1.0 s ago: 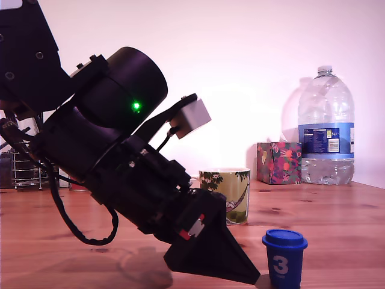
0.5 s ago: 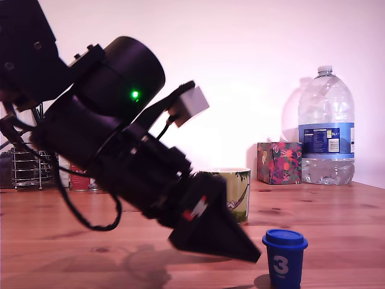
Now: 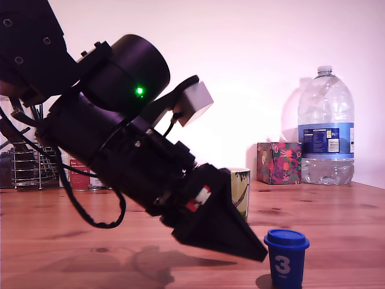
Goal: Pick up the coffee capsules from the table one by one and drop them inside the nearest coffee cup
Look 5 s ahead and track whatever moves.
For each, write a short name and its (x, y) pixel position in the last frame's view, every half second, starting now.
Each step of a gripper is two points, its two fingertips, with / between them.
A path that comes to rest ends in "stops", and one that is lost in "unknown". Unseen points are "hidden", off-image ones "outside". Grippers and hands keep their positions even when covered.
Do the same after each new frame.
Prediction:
blue cup-shaped coffee capsule: (286, 259) (286, 259) (286, 259) (286, 259) (286, 259) (287, 259) (287, 258) (264, 215) (224, 143) (193, 101) (184, 111)
gripper: (241, 250)/(266, 261) (244, 258)/(268, 273) (260, 243)/(287, 256) (288, 248)/(321, 262) (293, 269)/(328, 285) (293, 271)/(321, 285) (297, 274)/(314, 283) (300, 264)/(316, 270) (265, 129)/(279, 125) (198, 113)/(208, 110) (188, 126)/(199, 124)

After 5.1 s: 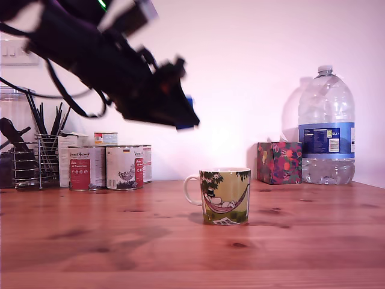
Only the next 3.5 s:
blue cup-shaped coffee capsule: (182, 113) (215, 119) (219, 136) (220, 148) (220, 152) hidden hidden hidden
gripper: (194, 135)/(205, 133) (219, 135)/(230, 133) (223, 152)/(233, 150) (220, 163)/(231, 162) (216, 164)/(234, 162) (216, 161)/(240, 158) (226, 148)/(231, 147) (179, 104)/(183, 103)

